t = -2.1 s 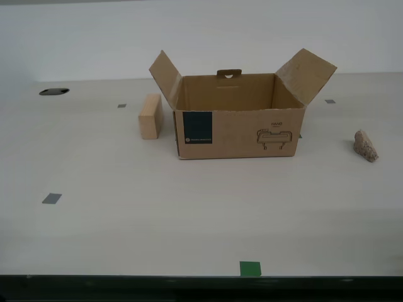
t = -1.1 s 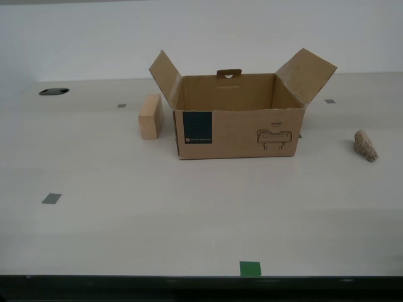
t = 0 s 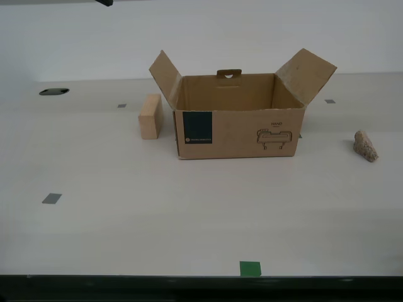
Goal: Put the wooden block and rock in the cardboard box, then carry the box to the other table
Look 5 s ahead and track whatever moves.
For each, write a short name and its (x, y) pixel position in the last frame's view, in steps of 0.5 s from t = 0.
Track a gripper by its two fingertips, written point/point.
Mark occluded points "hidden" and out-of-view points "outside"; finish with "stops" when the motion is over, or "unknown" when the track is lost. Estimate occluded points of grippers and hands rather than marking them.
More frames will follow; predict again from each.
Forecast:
left gripper: (108, 6)/(112, 4) (108, 6)/(112, 4) (106, 6)/(115, 3) (100, 8)/(123, 1) (97, 9)/(128, 0) stops

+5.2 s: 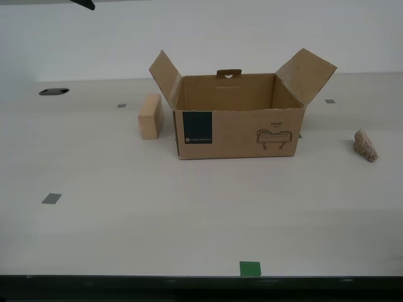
left gripper: (94, 9)/(127, 0) (87, 11)/(121, 1) (95, 33)/(128, 25) (106, 62)/(137, 56) (114, 81)/(142, 73) (119, 92)/(146, 84) (122, 93)/(149, 85) (124, 92)/(151, 84) stops
right gripper: outside outside outside outside (392, 77)/(402, 75) (393, 81)/(402, 79) (374, 105)/(402, 103) (362, 131)/(401, 128) (356, 143)/(395, 139) (353, 140)/(390, 137) (351, 137)/(388, 134)

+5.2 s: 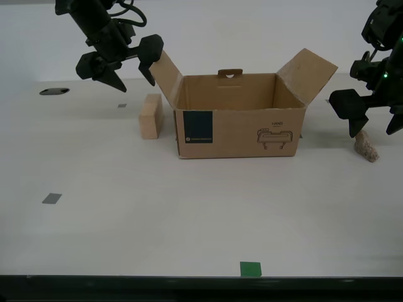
open cardboard box: (241, 111) (247, 111) (253, 110) (260, 109) stops
left gripper: (126, 92)/(154, 86) (129, 98)/(157, 92) (132, 104)/(159, 98) (135, 110)/(162, 104) (136, 123)/(163, 118) (137, 125)/(164, 120) (136, 126)/(163, 121) (136, 127)/(162, 122) (135, 129)/(161, 124) (133, 126)/(159, 122) (131, 121)/(156, 121)
right gripper: (351, 137)/(388, 134) (352, 138)/(388, 134) (353, 138)/(387, 135) (354, 138)/(387, 135) (352, 142)/(386, 139) (350, 144)/(383, 142) (349, 154)/(380, 152) (349, 153)/(379, 151) (348, 153)/(378, 151) (350, 153)/(377, 150) (352, 153)/(376, 149)

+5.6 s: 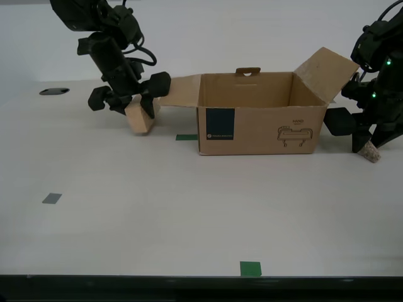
wooden block: (142, 112) (130, 98) (117, 84) (107, 61) (100, 44) (95, 36) hidden hidden hidden hidden (188, 0)
speckled brown rock: (367, 148) (376, 131) (385, 115) (397, 94) hidden hidden hidden hidden hidden hidden hidden
left gripper: (128, 116)/(153, 118) (114, 102)/(141, 105) (101, 88)/(130, 91) (89, 65)/(121, 68) (80, 48)/(114, 52) (73, 39)/(109, 45) outside outside outside outside outside
right gripper: (354, 152)/(374, 148) (362, 136)/(383, 131) (370, 119)/(393, 114) (383, 99)/(401, 94) (392, 85)/(402, 81) (399, 80)/(402, 76) outside outside outside outside outside

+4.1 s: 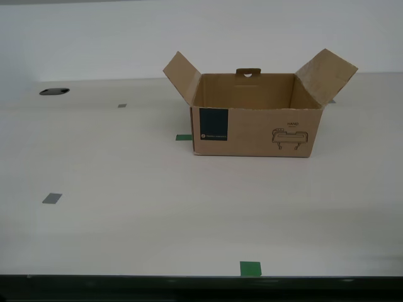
open cardboard box: (255, 110) (255, 110) (255, 110) (255, 110) (255, 110) (255, 110) (258, 110) (260, 111) stops
wooden block: hidden hidden (188, 0) (201, 2) (215, 26) (224, 44) (222, 55) (222, 69) (224, 90) (226, 112) (227, 115)
speckled brown rock: hidden hidden hidden hidden hidden (283, 61) (285, 65) (286, 69) hidden hidden hidden
left gripper: outside outside outside (181, 5)/(219, 2) (194, 32)/(229, 32) (202, 52)/(236, 54) (201, 62)/(234, 65) (201, 71)/(233, 72) (208, 73)/(234, 70) (214, 75)/(236, 68) (212, 49)/(233, 39)
right gripper: outside outside outside outside outside (270, 63)/(292, 62) (271, 68)/(293, 67) (271, 71)/(294, 71) (268, 70)/(295, 73) (265, 70)/(297, 76) (272, 39)/(306, 49)

